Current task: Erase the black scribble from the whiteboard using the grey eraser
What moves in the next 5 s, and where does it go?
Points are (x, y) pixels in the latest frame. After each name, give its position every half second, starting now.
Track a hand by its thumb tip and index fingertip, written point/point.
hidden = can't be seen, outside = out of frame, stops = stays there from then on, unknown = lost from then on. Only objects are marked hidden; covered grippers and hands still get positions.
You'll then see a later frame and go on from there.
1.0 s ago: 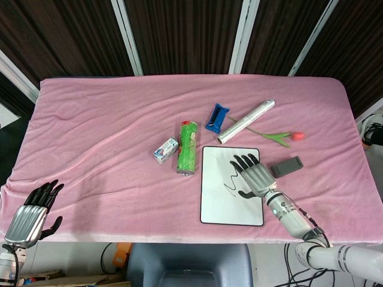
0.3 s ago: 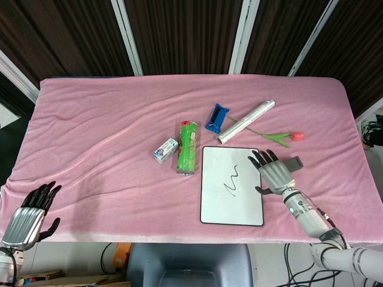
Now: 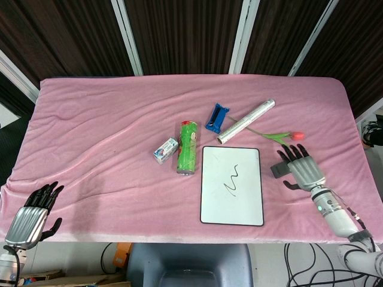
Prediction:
grey eraser: (287, 167) (287, 167) (286, 167) (286, 167) (275, 162) (252, 156) (238, 163) (234, 176) (226, 194) (227, 202) (235, 184)
right robot hand: (284, 181)/(278, 151) (289, 176)/(287, 153) (282, 176)/(283, 158) (281, 175)/(284, 158) (269, 168)/(272, 152) (246, 163)/(248, 147) (232, 170)/(232, 154) (230, 185)/(227, 168) (222, 203)/(216, 186) (223, 210)/(217, 194) (230, 193)/(227, 175)

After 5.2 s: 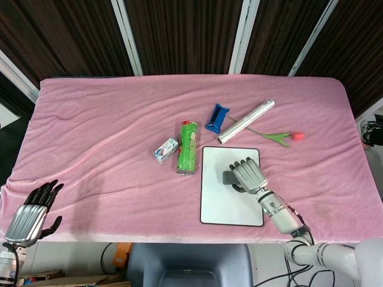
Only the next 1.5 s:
grey eraser: (238, 177) (267, 172) (286, 176) (285, 179)
right robot hand: (233, 185)/(231, 168) (260, 179)/(262, 161) (280, 183)/(281, 165) (281, 187)/(280, 169)

